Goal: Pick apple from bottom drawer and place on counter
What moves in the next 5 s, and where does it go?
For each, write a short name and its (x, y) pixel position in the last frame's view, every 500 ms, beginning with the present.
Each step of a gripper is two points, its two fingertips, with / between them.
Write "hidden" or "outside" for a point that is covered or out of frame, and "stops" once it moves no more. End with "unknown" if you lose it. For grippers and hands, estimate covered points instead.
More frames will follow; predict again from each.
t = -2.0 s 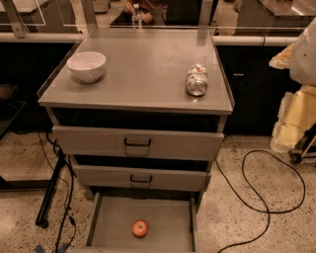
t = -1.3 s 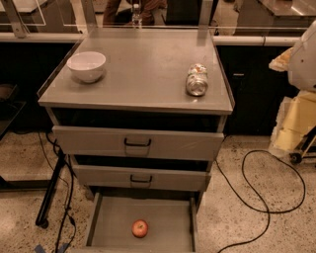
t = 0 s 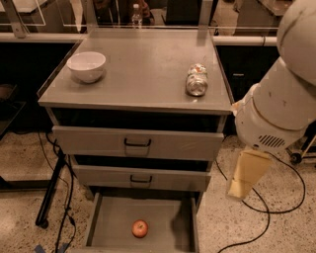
gripper with yellow fingers: (233, 197)/(232, 108) (208, 215)/(210, 137) (183, 233)/(189, 167) (172, 245)/(179, 181) (160, 250)/(170, 190) (159, 248)/(168, 189) (156, 244)/(165, 187) (156, 241)/(167, 188) (157, 238)/(168, 188) (157, 237)/(168, 190) (157, 238)/(167, 193)

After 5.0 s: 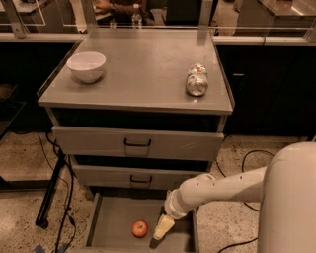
gripper with yellow fingers: (157, 238)/(167, 193) (156, 239)/(167, 195) (156, 239)/(167, 197) (155, 241)/(166, 201) (154, 246)/(165, 207) (152, 246)/(162, 207) (151, 244)/(161, 205) (149, 240)/(159, 202) (145, 243)/(154, 204) (141, 246)/(149, 207) (140, 244)/(150, 207)

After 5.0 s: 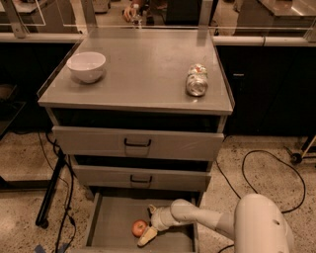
red apple: (140, 229) (140, 229) (140, 229) (140, 229) (140, 227) (140, 224) (140, 224) (143, 219) stops
gripper with yellow fingers: (140, 244)/(150, 207) (139, 242)/(149, 206) (138, 242)/(149, 207) (138, 243)/(148, 211) (138, 238)/(146, 214) (138, 235)/(145, 216) (138, 235)/(145, 216) (142, 230)/(148, 211) (142, 228)/(149, 210) (142, 229)/(149, 210) (142, 231)/(151, 210)

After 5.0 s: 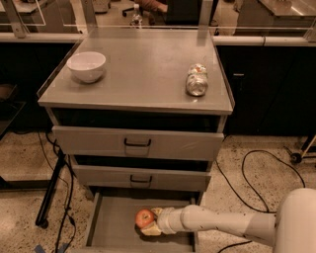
red apple: (145, 219) (145, 218) (144, 217) (144, 214) (142, 211) (141, 207) (141, 200) (141, 197) (141, 188) (141, 178) (139, 172)
gripper with yellow fingers: (142, 231)/(151, 210) (142, 231)/(150, 209) (141, 230)/(150, 208) (140, 228)/(150, 205) (139, 224)/(149, 201) (138, 221)/(147, 197) (139, 214)/(148, 189) (138, 211)/(147, 186) (138, 203)/(148, 177) (138, 193)/(147, 165) (137, 188)/(146, 160)

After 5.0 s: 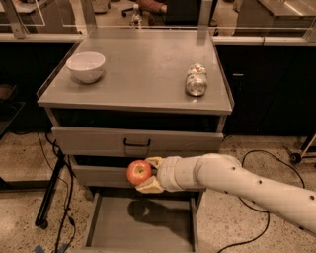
red apple: (139, 172) (139, 162) (139, 152) (139, 135) (140, 127) (139, 118) (139, 106) (137, 96) (136, 80) (135, 75) (134, 67)
gripper with yellow fingers: (137, 188)/(146, 160) (137, 178)/(145, 149) (136, 168)/(145, 139) (137, 152)/(146, 121) (137, 144)/(146, 113) (137, 136)/(146, 105) (136, 125)/(145, 92) (135, 114)/(144, 83) (135, 97)/(143, 67) (134, 93)/(142, 63) (133, 84)/(141, 56)

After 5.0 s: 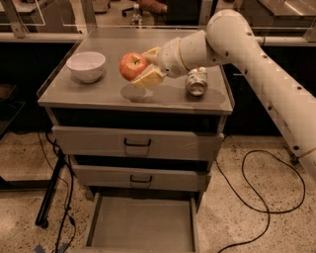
red apple: (134, 67) (133, 65) (134, 67) (133, 70) (133, 73) (135, 76) (139, 76) stops
gripper with yellow fingers: (133, 84)/(141, 56) (133, 82)/(140, 54) (134, 84)/(140, 56) (134, 86)/(140, 58) (135, 89)/(140, 62) (137, 91)/(141, 64) (140, 90)/(145, 65) stops

